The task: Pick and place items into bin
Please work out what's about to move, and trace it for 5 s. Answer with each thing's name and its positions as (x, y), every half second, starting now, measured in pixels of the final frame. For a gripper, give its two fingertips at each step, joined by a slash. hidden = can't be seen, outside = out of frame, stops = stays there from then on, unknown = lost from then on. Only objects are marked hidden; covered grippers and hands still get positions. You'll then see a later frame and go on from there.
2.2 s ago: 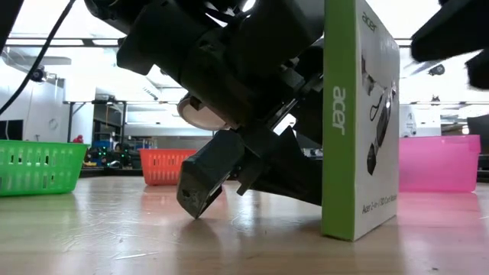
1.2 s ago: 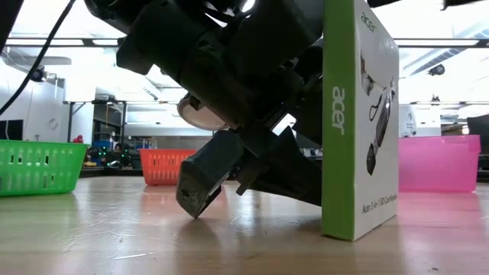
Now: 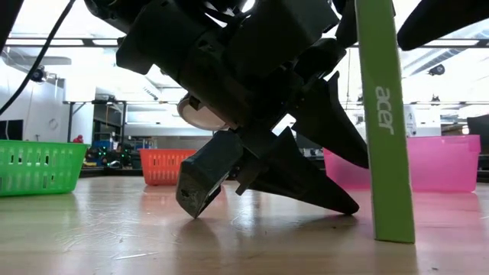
green and white Acer card reader box: (384, 112) (386, 112) (393, 112) (403, 93) (431, 6) (394, 0) (379, 1) (377, 3) (377, 6) (375, 6) (361, 11)
robot's left gripper: (377, 146)/(363, 184) (377, 146)/(362, 184) (377, 147)/(362, 184) (371, 138)/(357, 173) (343, 62)/(336, 78) (330, 30)/(332, 46) outside/(351, 5) outside outside outside outside
robot's right gripper: (394, 49)/(343, 49) (391, 55)/(338, 56) (409, 68)/(361, 72) (433, 68)/(421, 69) outside outside outside outside outside outside outside

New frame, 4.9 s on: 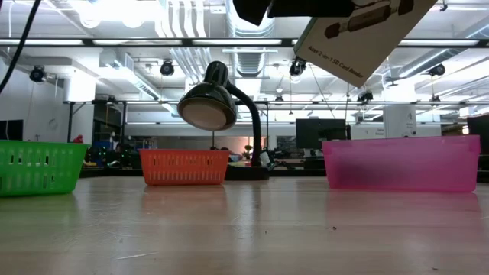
green and white Acer card reader box: (373, 4) (312, 41) (251, 79) (200, 114) (189, 136) (181, 150) (183, 165) (184, 176) stops
robot's left gripper: outside (317, 5)/(318, 7) (250, 49)/(251, 51) (201, 97)/(202, 99) (188, 117)/(189, 119) (181, 124)/(181, 128) (187, 114)/(188, 126) (200, 106)/(199, 115) (227, 19)/(226, 16) (144, 11)/(144, 11) (108, 32)/(108, 32)
robot's right gripper: outside (411, 1)/outside (414, 43)/(405, 38) (413, 45)/(406, 42) (414, 44)/(407, 42) (414, 45)/(406, 42) (414, 45)/(406, 42) (416, 47)/(408, 44) (435, 45)/(424, 43) (420, 63)/(416, 59) (407, 35)/(406, 33)

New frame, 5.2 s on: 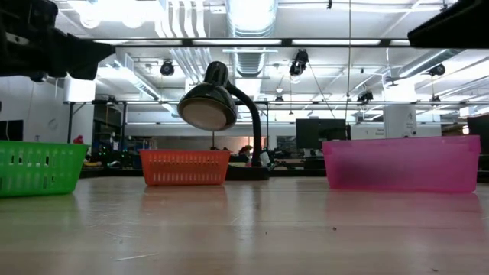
robot's left gripper: (107, 42)/(107, 42) (111, 47)/(111, 47) (111, 50)/(111, 50) (112, 50)/(112, 50) (111, 52)/(111, 52) (102, 52)/(102, 52) stops
robot's right gripper: (407, 42)/(406, 38) outside/(481, 40) outside (367, 54)/(365, 55) (392, 51)/(390, 52) (392, 64)/(392, 64) stops

